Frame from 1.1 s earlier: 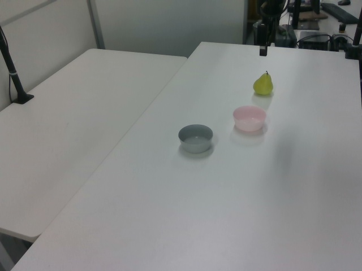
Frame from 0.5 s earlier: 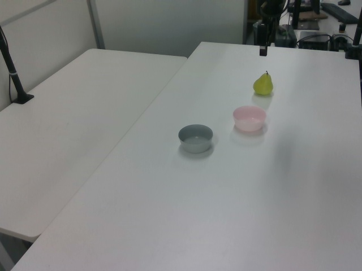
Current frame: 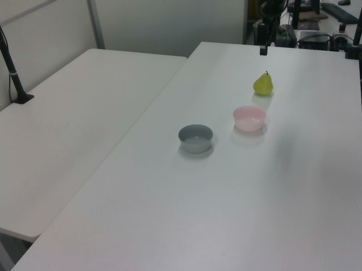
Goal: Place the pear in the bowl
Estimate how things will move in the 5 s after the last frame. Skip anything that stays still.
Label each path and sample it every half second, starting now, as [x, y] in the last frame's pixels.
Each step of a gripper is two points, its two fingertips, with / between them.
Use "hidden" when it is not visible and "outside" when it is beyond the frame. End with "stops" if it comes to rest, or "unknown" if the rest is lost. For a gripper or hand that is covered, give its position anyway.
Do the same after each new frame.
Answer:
green pear: [263, 85] [263, 85] [263, 85] [263, 85] [263, 85] [263, 85] [263, 85] [263, 82] [264, 69] [267, 47] [264, 46]
gripper: [272, 43]/[263, 55] [273, 34]/[264, 46] [273, 35]/[268, 46] [271, 46]/[267, 57] [269, 62]/[266, 73] [265, 77]/[263, 88] [264, 81]/[262, 92] [264, 82]/[263, 92] [266, 68]/[264, 77] [269, 43]/[267, 52] [264, 44]/[262, 53]

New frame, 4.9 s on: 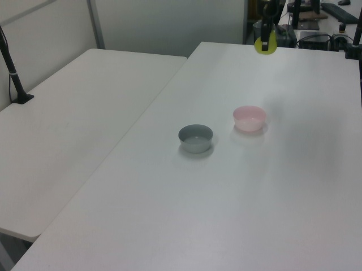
green pear: [266, 43] [257, 58] [259, 75] [256, 91] [252, 106] [251, 110] [250, 112] stops
gripper: [267, 42]/[265, 50] [258, 55]/[255, 64] [260, 74]/[257, 85] [257, 89]/[255, 100] [253, 103]/[251, 114] [253, 107]/[251, 118] [250, 109]/[248, 120] [250, 106]/[247, 120] [250, 98]/[246, 112] [252, 63]/[245, 75] [267, 36]/[260, 48]

